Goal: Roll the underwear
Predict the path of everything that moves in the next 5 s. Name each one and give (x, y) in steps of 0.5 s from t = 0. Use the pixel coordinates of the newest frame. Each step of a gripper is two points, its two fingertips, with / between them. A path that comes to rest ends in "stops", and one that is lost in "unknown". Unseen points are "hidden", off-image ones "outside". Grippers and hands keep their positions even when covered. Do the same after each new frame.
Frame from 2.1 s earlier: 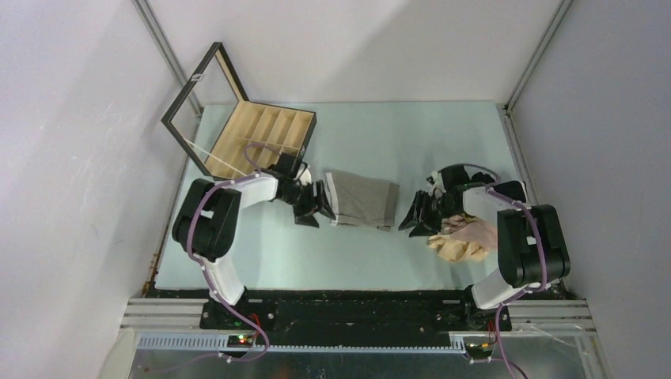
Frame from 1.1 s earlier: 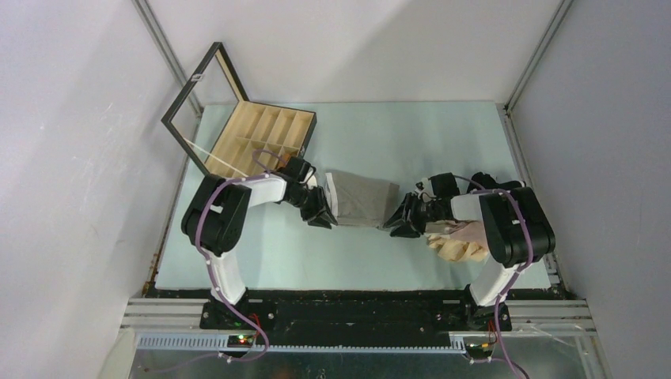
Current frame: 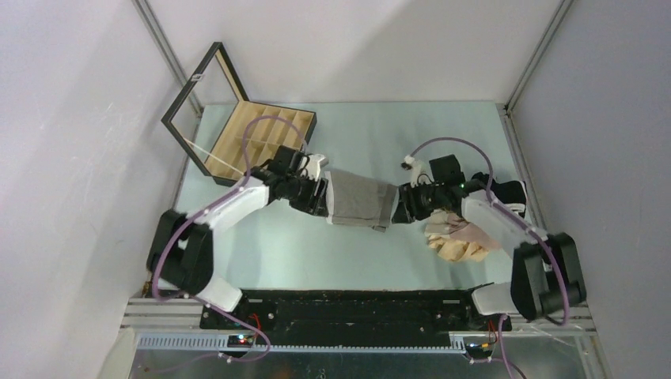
grey underwear with white waistband: (362, 200) (362, 200) (362, 200) (362, 202) (363, 210) (364, 218) (366, 221) (368, 218) (368, 213) (363, 209) (364, 209)
robot's left gripper: (315, 210)/(328, 215) (327, 225)/(324, 242) (335, 219)/(330, 233) (334, 222)/(332, 226) (332, 219)/(332, 219) (332, 231)/(332, 231) (339, 225)/(339, 225) (346, 202)/(346, 202) (346, 194)/(346, 194) (336, 161)/(342, 173) (323, 212)/(334, 216)
robot's right gripper: (392, 220)/(400, 217) (382, 229)/(384, 214) (382, 235)/(381, 223) (381, 235)/(380, 224) (379, 229)/(379, 229) (387, 235)/(387, 235) (396, 237)/(396, 237) (402, 215)/(402, 215) (401, 208)/(401, 207) (401, 190)/(407, 184) (384, 198)/(392, 193)

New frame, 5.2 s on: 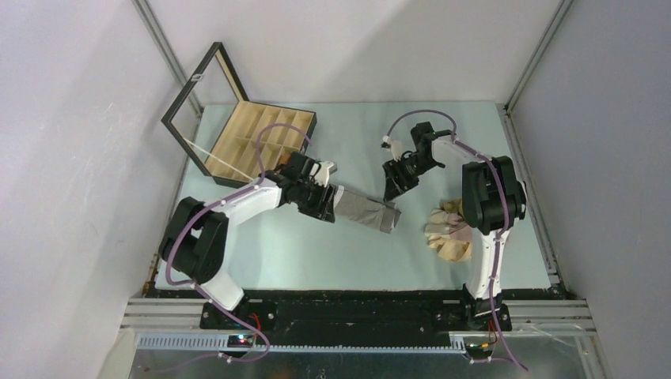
robot's left gripper: (323, 216)/(334, 220) (332, 198)/(343, 201) (337, 172)/(351, 177) (328, 226)/(344, 224) (355, 234)/(364, 233) (360, 230)/(370, 227) (356, 236)/(367, 232) (364, 237)/(368, 235) (371, 231)/(371, 231) stops
robot's right gripper: (385, 200)/(393, 196) (390, 218)/(392, 218) (387, 221)/(396, 220) (379, 222)/(392, 223) (376, 229)/(388, 230) (377, 229)/(380, 229) (377, 232)/(379, 232) (378, 234)/(380, 235) (392, 224)/(403, 218) (382, 257)/(383, 235) (376, 248)/(377, 229)

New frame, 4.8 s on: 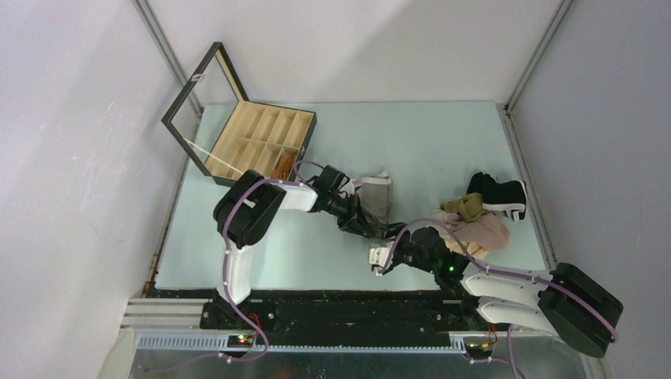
grey underwear with white waistband: (374, 205) (375, 206) (375, 206) (374, 203) (373, 212) (375, 217) (378, 219) stops
robot's left gripper: (373, 235)/(373, 235) (375, 234)/(375, 234) (374, 235)/(374, 235) (362, 230)/(371, 222) (326, 197)/(340, 192) (315, 192)/(329, 194) (366, 225)/(372, 241) (379, 227)/(383, 238) (378, 232)/(382, 241) (376, 239)/(376, 239) (375, 243)/(375, 243)
robot's right gripper: (376, 246)/(378, 226) (376, 249)/(376, 230) (375, 242)/(374, 227) (373, 219)/(373, 219) (377, 242)/(377, 242) (380, 239)/(380, 239) (385, 234)/(385, 234) (382, 241)/(382, 241) (381, 239)/(381, 239) (381, 235)/(382, 230) (379, 223)/(390, 216)

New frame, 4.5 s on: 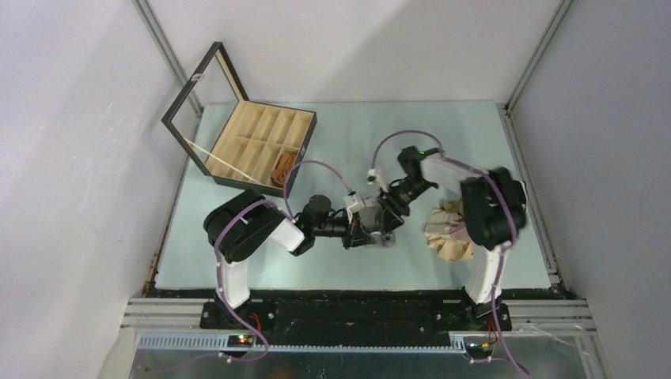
robot's left gripper: (375, 240)/(375, 240) (375, 243)/(375, 243) (375, 242)/(375, 242) (372, 241)/(372, 241) (374, 239)/(374, 239) (368, 238)/(370, 241) (364, 234)/(364, 253) (373, 235)/(370, 249) (370, 240)/(370, 240) (370, 239)/(370, 239) (375, 255)/(375, 255)
robot's right gripper: (382, 233)/(384, 226) (381, 225)/(390, 219) (380, 230)/(390, 225) (380, 245)/(389, 242) (386, 237)/(386, 237) (385, 236)/(385, 236) (385, 236)/(385, 236) (383, 238)/(383, 238) (383, 237)/(384, 238) (396, 197)/(415, 188) (402, 254)/(404, 227)

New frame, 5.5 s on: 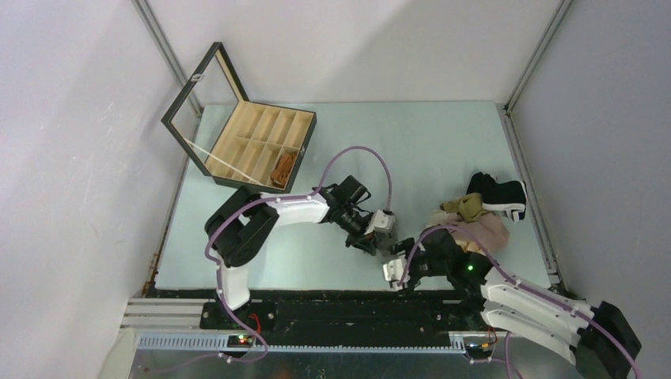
robot's left gripper: (376, 254)/(376, 254) (376, 254)/(376, 254) (373, 244)/(373, 244) (367, 236)/(368, 236) (352, 215)/(357, 224) (371, 241)/(368, 257) (383, 240)/(380, 253) (384, 249)/(384, 249) (384, 247)/(384, 247) (380, 251)/(380, 251) (378, 253)/(378, 253)
robot's right gripper: (391, 276)/(386, 251) (386, 255)/(385, 251) (386, 248)/(386, 245) (382, 243)/(382, 241) (388, 246)/(388, 245) (388, 246)/(390, 246) (389, 246)/(390, 246) (386, 242)/(395, 242) (416, 218)/(429, 194) (401, 271)/(399, 247) (390, 263)/(389, 242)

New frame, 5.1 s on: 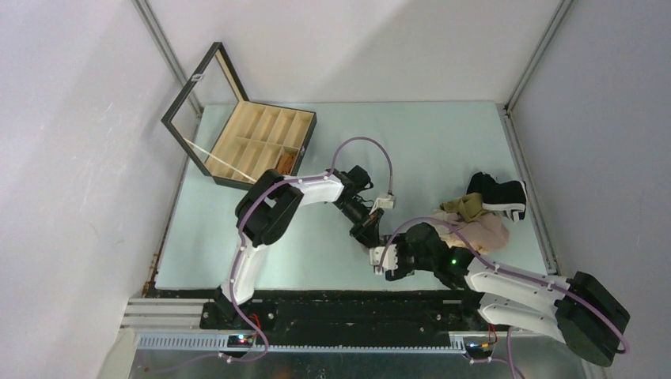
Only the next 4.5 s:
robot's left gripper: (378, 253)/(378, 253) (375, 255)/(375, 255) (374, 256)/(374, 256) (373, 253)/(373, 253) (357, 238)/(362, 244) (374, 245)/(374, 260) (372, 242)/(370, 257) (373, 253)/(369, 267) (383, 245)/(380, 258) (394, 246)/(387, 256)
robot's right gripper: (390, 262)/(390, 241) (388, 259)/(387, 240) (383, 260)/(381, 252) (387, 254)/(387, 254) (388, 252)/(388, 252) (389, 252)/(389, 252) (389, 252)/(389, 252) (389, 252)/(389, 251) (389, 252)/(389, 251) (395, 252)/(398, 247)

